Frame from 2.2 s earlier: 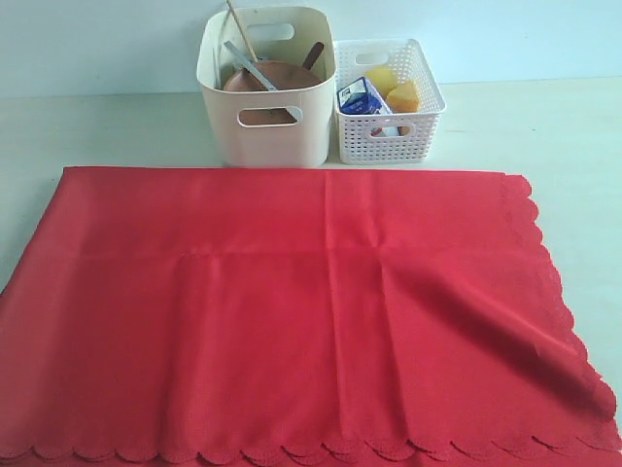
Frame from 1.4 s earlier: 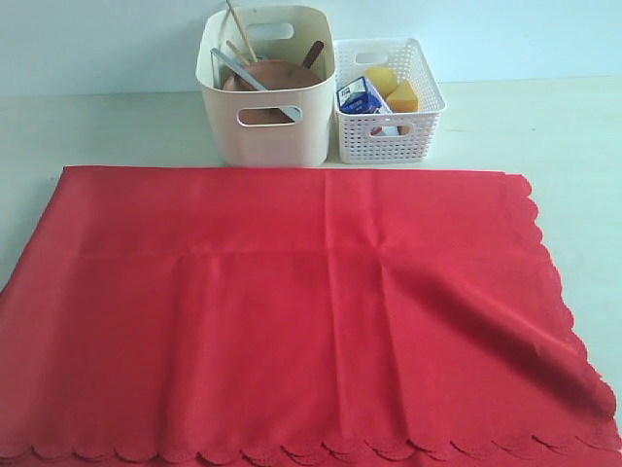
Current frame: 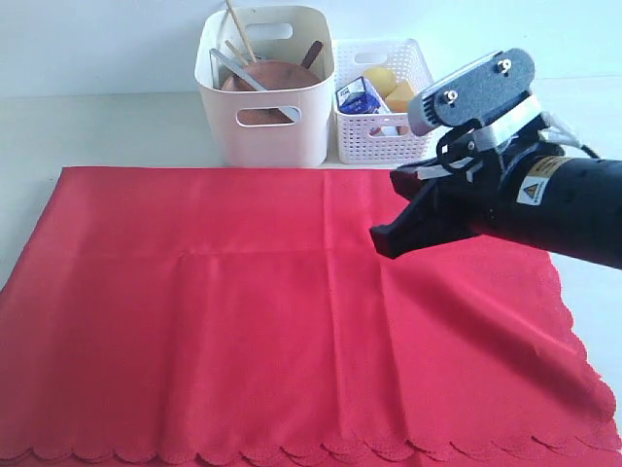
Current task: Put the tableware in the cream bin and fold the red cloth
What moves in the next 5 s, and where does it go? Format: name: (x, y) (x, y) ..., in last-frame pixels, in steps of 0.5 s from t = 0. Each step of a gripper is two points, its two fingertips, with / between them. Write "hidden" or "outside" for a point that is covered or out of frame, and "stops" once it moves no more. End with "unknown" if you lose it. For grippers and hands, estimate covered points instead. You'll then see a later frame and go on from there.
red scalloped cloth: (296, 321) (296, 321) (296, 321) (296, 321) (282, 322) (264, 322) (287, 317) (382, 324) (430, 331) (435, 331) (434, 329)
robot's left gripper: outside outside (6, 282)/(67, 272) (33, 284)/(90, 279) (26, 291)/(30, 290) (31, 240)/(35, 240) (225, 212)/(228, 214) (448, 225)/(452, 228) (540, 264)/(554, 276) (514, 217)/(591, 287) (398, 214)/(398, 215)
robot's right gripper: (395, 183)/(395, 183) (387, 237)/(387, 237) (386, 233)/(386, 233) (385, 232)/(386, 231) (386, 235)/(387, 235) (400, 244)/(401, 244) (428, 160)/(428, 159) outside outside outside (615, 109)/(615, 109)

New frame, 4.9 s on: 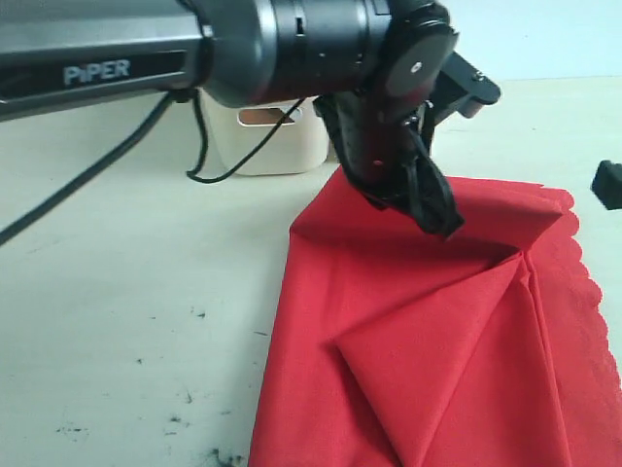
red scalloped cloth: (434, 330) (434, 326) (434, 325) (434, 325) (434, 325) (434, 325) (438, 326) (446, 328) (453, 330) stops
robot's left gripper: (417, 210)/(419, 211) (312, 234)/(313, 235) (302, 260)/(303, 261) (345, 269)/(345, 269) (335, 247)/(336, 248) (331, 250)/(332, 250) (362, 201)/(362, 202) (339, 247)/(339, 248) (332, 303)/(333, 304) (316, 234)/(316, 234) (278, 217)/(279, 218)
robot's right gripper: outside (481, 198)/(481, 198) (550, 134)/(551, 134) (399, 202)/(399, 202) (430, 279)/(430, 279) (526, 291)/(526, 291) (529, 302)/(530, 302) (528, 285)/(528, 284) (528, 295)/(528, 295) (527, 343)/(528, 342) (527, 335)/(527, 335)

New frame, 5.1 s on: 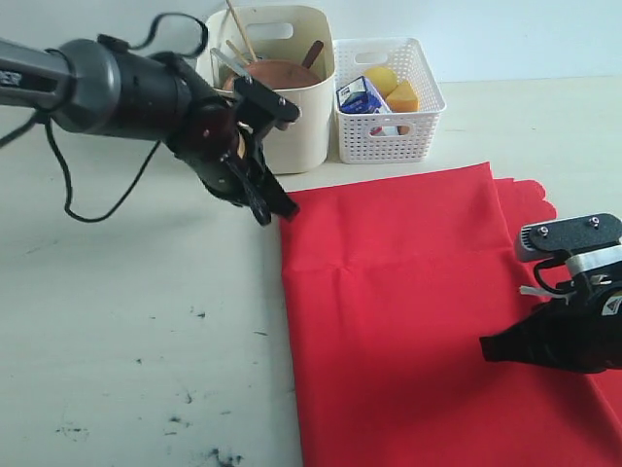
red scalloped cloth: (452, 326) (452, 326) (455, 323) (498, 315) (528, 306) (528, 306) (533, 305) (533, 289) (529, 256) (529, 233) (529, 221)
robot's left gripper: (275, 199)/(276, 199) (182, 46)/(184, 47) (85, 17)/(87, 18) (85, 16)/(86, 16) (85, 15)/(86, 16) (85, 14)/(86, 15) (86, 19)/(88, 20) stops
robot's right gripper: (525, 333)/(525, 333) (424, 258)/(425, 258) (409, 287)/(409, 287) (484, 272)/(485, 272) (548, 253)/(548, 253) (539, 254)/(539, 254) (571, 263)/(571, 263) (562, 239)/(563, 239) (545, 181)/(545, 181) (602, 146)/(602, 146) (608, 226)/(609, 226)

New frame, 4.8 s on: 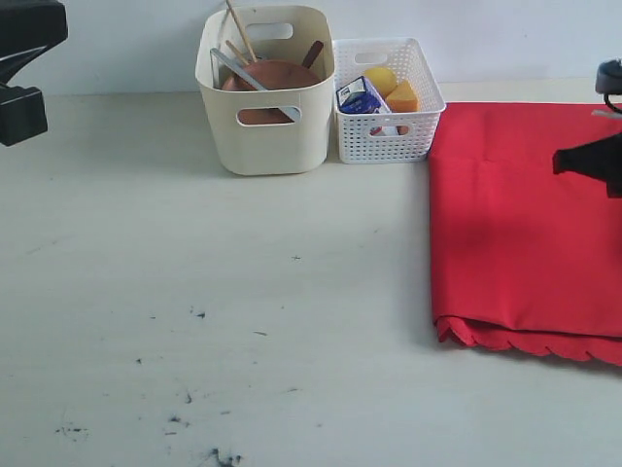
red scalloped cloth: (529, 229) (530, 208) (531, 188) (532, 180) (532, 166) (532, 161) stops
robot's left gripper: (86, 21)/(87, 21) (86, 21)/(87, 22) (86, 21)/(87, 22) (86, 23)/(87, 24) (86, 26)/(87, 27) (88, 83)/(89, 84) outside outside outside outside outside
robot's right gripper: (616, 189)/(617, 189) (576, 202)/(577, 202) outside (587, 201)/(587, 201) (559, 172)/(560, 172) (613, 87)/(614, 87) outside stops

